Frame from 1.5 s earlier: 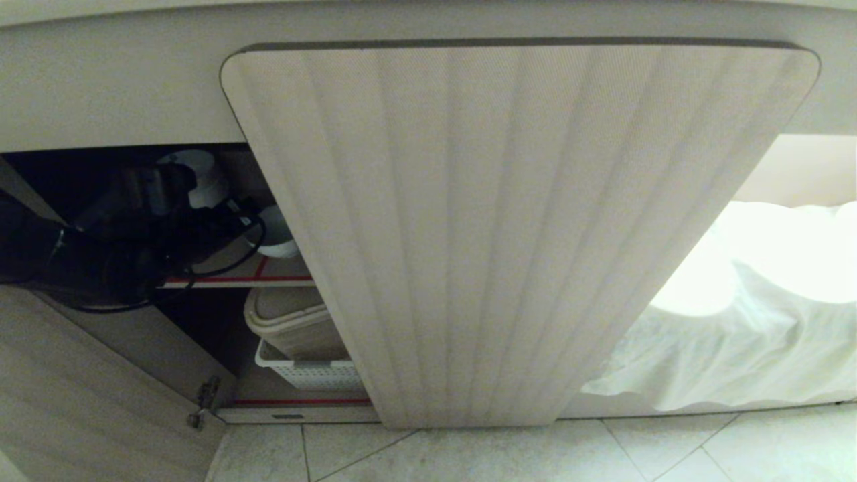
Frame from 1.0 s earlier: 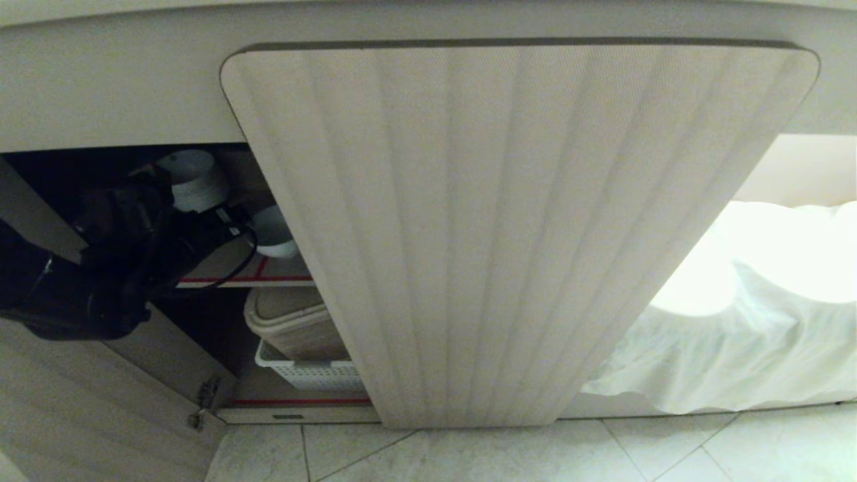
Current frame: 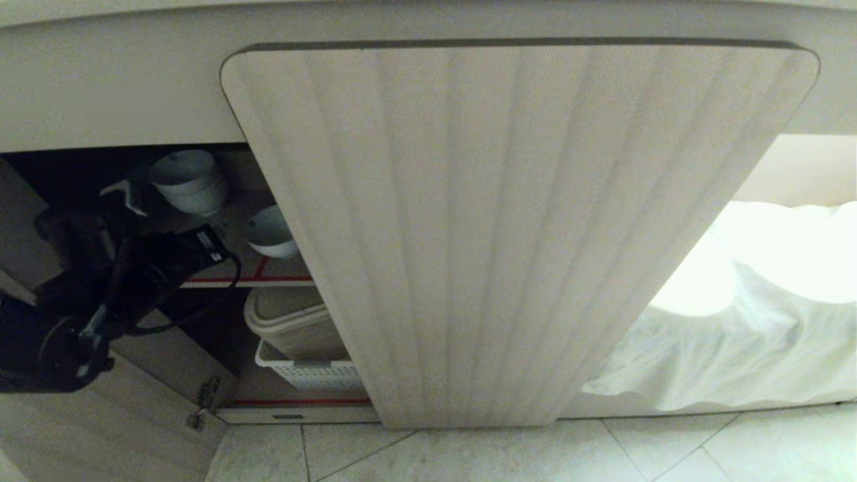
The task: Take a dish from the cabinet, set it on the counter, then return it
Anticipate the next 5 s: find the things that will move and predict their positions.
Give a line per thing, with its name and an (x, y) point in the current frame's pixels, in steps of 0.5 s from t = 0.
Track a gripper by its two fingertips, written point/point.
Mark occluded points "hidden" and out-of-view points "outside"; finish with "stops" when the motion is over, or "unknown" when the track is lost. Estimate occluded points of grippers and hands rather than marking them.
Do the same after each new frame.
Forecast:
robot's left gripper: (198, 233)/(216, 226) (193, 247)/(195, 246) (176, 265)/(178, 264) (157, 284)/(159, 283) (136, 293)/(138, 292) (118, 327)/(120, 326) (99, 362)/(101, 362) (75, 423)/(78, 423) outside outside outside

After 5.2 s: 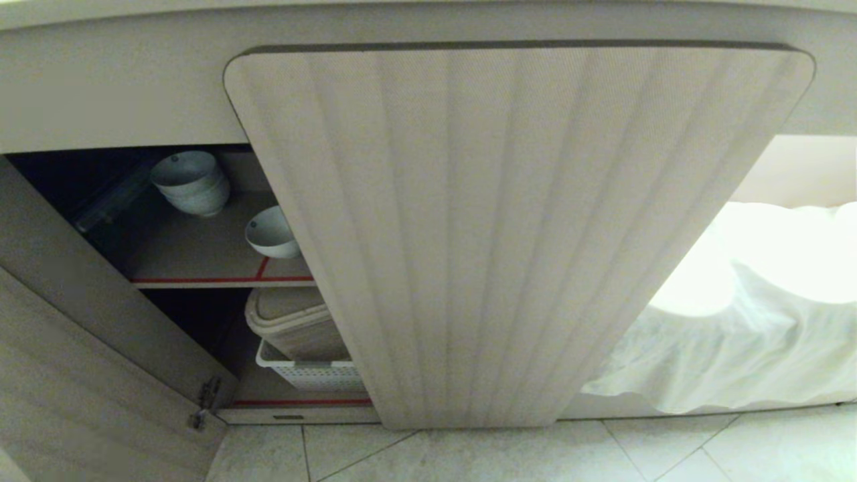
ribbed beige cabinet door: (74, 399) (74, 399) (74, 399) (74, 399) (74, 399) (77, 389) (85, 345) (93, 299) (102, 267) stops

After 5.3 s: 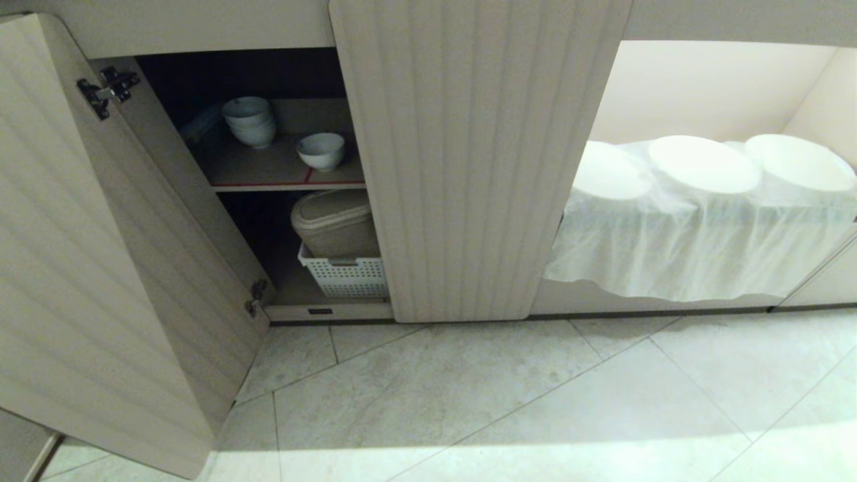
ribbed beige cabinet door: (103, 262) (103, 262) (102, 263) (102, 263) (101, 264) (110, 257) (129, 245) (156, 230) (183, 217) (193, 213) (194, 213)

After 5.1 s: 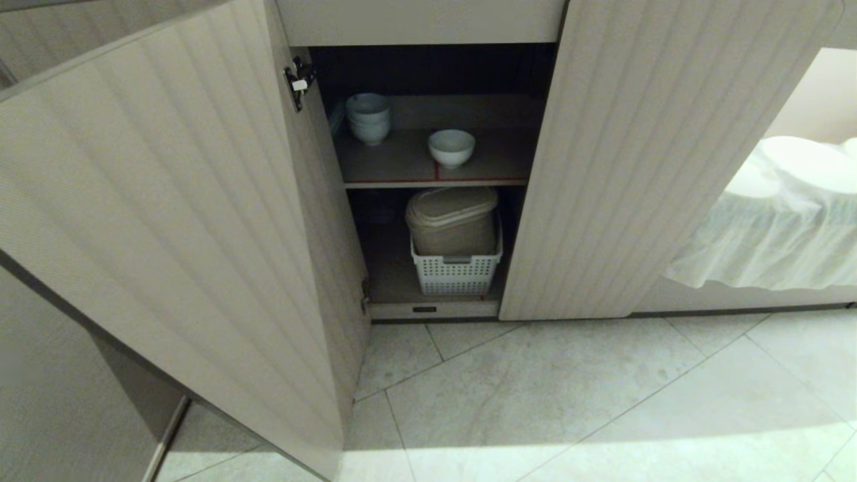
ribbed beige cabinet door: (194, 213) (194, 213) (194, 213) (194, 213) (194, 213) (195, 213) (197, 213) (211, 215) (227, 216) (241, 217) (252, 217)
robot's left gripper: outside outside (20, 433)/(23, 433) (14, 331)/(17, 331) (62, 308)/(64, 307) (92, 309)/(93, 308) (111, 310)/(112, 309) (131, 304)/(131, 303) (163, 317)/(164, 316) (192, 313)/(193, 312) (216, 306)/(217, 305)

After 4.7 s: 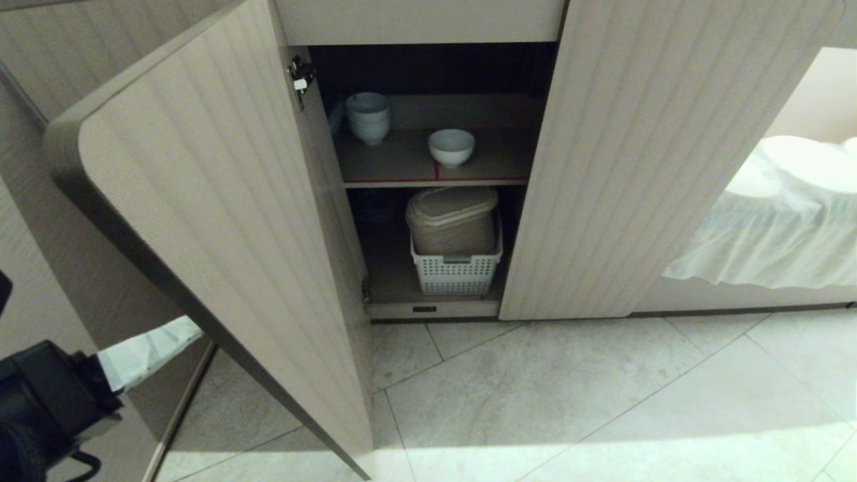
ribbed beige cabinet door: (246, 217) (256, 217) (268, 217) (285, 215) (309, 213) (334, 209) (359, 202) (379, 192) (395, 183) (410, 174) (423, 165)
robot's left gripper: (206, 315)/(207, 314) (227, 290)/(227, 289) (247, 279)/(248, 278) (274, 269)/(275, 268) (305, 250)/(306, 249) (326, 244)/(327, 243) (350, 238)/(351, 237) (371, 213)/(372, 213) (397, 200)/(398, 200) (422, 178)/(423, 177) (430, 180)/(431, 180)

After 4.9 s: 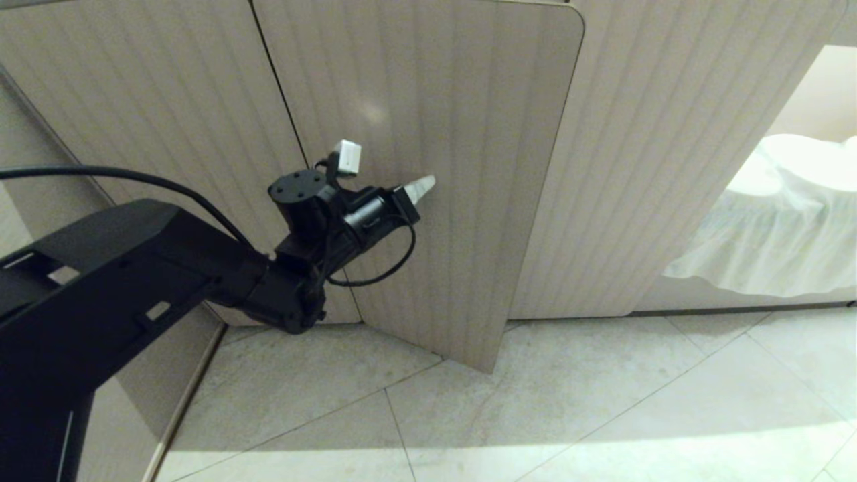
ribbed beige cabinet door: (423, 166) (423, 159) (422, 155) (420, 152) stops
robot's left gripper: (431, 177)/(432, 177) (413, 167)/(414, 167) (413, 166)/(414, 166) (397, 163)/(398, 163) (379, 191)/(380, 191) (320, 191)/(321, 191) (245, 215)/(247, 215) (158, 290)/(161, 290) (75, 378)/(78, 378) outside outside

